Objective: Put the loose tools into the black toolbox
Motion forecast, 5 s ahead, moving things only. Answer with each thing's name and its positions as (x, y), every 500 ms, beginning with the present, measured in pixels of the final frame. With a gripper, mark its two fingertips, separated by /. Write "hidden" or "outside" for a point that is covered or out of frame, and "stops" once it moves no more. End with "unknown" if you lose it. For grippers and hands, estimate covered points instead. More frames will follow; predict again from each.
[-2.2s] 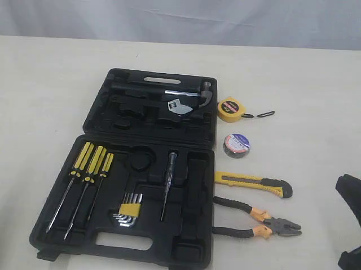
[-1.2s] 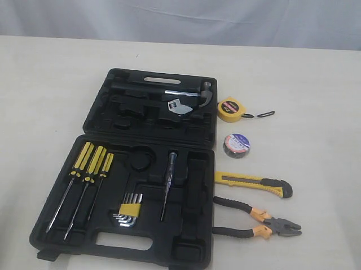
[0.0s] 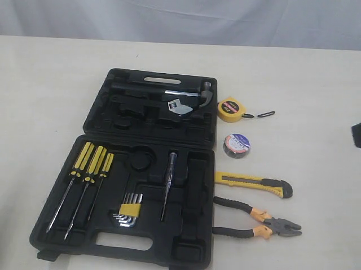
roll of electrical tape: (237, 146) (237, 146) (237, 146) (240, 145) (244, 145) (235, 144) (200, 146) (151, 155) (142, 158) (139, 160) (139, 160)
robot's right gripper: (355, 134)/(355, 134) (278, 158)/(278, 158) (223, 138)/(251, 129) (220, 146)/(248, 138) (228, 149)/(256, 142) (235, 146)/(260, 139) (182, 156)/(207, 138) (132, 160)/(156, 141) (126, 169)/(149, 150) (119, 166)/(147, 144) (140, 151)/(140, 151)

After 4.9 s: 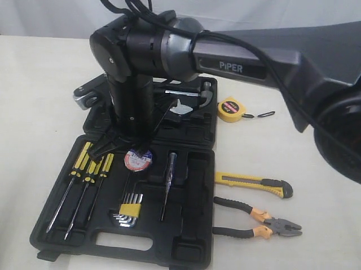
robot's right gripper: (138, 152)/(140, 151) (142, 154)/(142, 154) (136, 153)/(136, 153) (133, 153)/(133, 153) (168, 115)/(168, 115) (282, 177)/(282, 177) (266, 190)/(277, 183) (262, 187)/(282, 165) (263, 194)/(272, 169) (261, 192)/(267, 165) (253, 194)/(260, 168)

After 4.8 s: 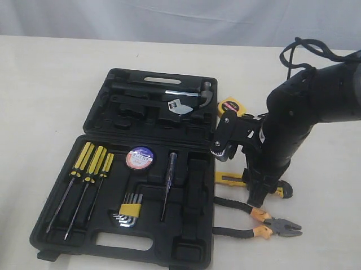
yellow utility knife: (254, 184) (254, 184) (278, 175) (229, 152) (202, 154) (198, 168) hidden hidden hidden (194, 187) (194, 187)
robot's right gripper: (252, 189)/(260, 163) (256, 196)/(258, 174) (278, 181)/(276, 165) (249, 142)/(235, 130) (213, 149)/(196, 144) (201, 165)/(183, 162) (202, 176)/(185, 173) (209, 179)/(178, 171) (206, 177)/(183, 166) (217, 114)/(218, 114) (201, 132)/(201, 132)

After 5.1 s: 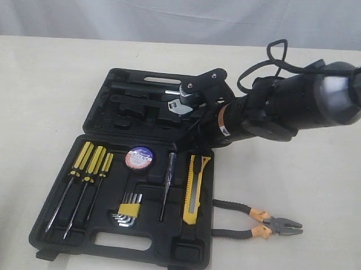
black toolbox: (134, 170) (134, 170) (125, 174) (131, 174) (157, 171) stops
roll of electrical tape: (139, 158) (139, 158) (130, 164) (136, 163) (159, 159) stops
yellow utility knife: (194, 187) (194, 187) (184, 198) (191, 195) (217, 184) (216, 186) stops
yellow tape measure: hidden hidden (231, 110) (231, 110) hidden hidden (241, 109) (241, 109) (241, 109) (241, 109) hidden
orange and black pliers: (257, 222) (257, 222) (257, 222) (263, 221) (284, 220) stops
robot's right gripper: (200, 134)/(200, 134) (204, 138)/(204, 138) (196, 148)/(196, 148) (206, 145)/(206, 145) (226, 129)/(226, 129) (220, 145)/(220, 145) (214, 162)/(214, 162) (219, 161)/(219, 161) (217, 174)/(217, 174) (212, 180)/(212, 180) (223, 123)/(223, 123)

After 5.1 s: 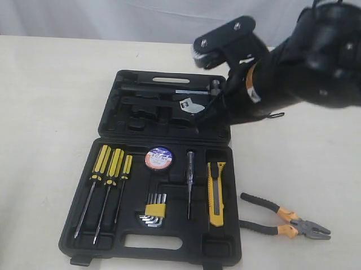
yellow tape measure: hidden (241, 109) (241, 109) (242, 109) (242, 106) (242, 105) (246, 101) (255, 89) (227, 105) (207, 118) (213, 123)
robot's right gripper: (231, 106)/(231, 106) (261, 85)/(264, 84) (245, 115)/(266, 98) (240, 119)/(259, 102) (232, 115)/(250, 100) (229, 113)/(248, 100) (245, 119)/(259, 103) (246, 101)/(258, 80) (212, 118)/(212, 94) (216, 132)/(208, 109) (222, 135)/(214, 113)

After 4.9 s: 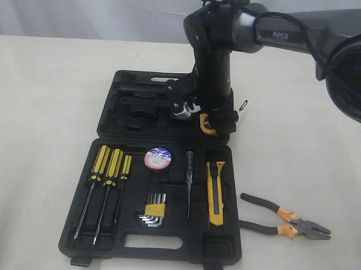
black toolbox: (156, 171) (154, 171) (150, 171) (149, 171) (149, 171) (151, 171) stops
yellow utility knife: (215, 188) (213, 189) (210, 190) (208, 190) (208, 190) (210, 189) stops
yellow tape measure: (214, 123) (212, 123) (209, 124) stops
robot's right gripper: (223, 135)/(214, 113) (217, 138)/(211, 115) (215, 138)/(211, 115) (209, 129)/(207, 105) (206, 108)/(206, 108) (206, 114)/(206, 114) (214, 116)/(214, 116) (207, 115)/(207, 115) (204, 129)/(204, 129) (216, 107)/(216, 107) (311, 198)/(311, 198)

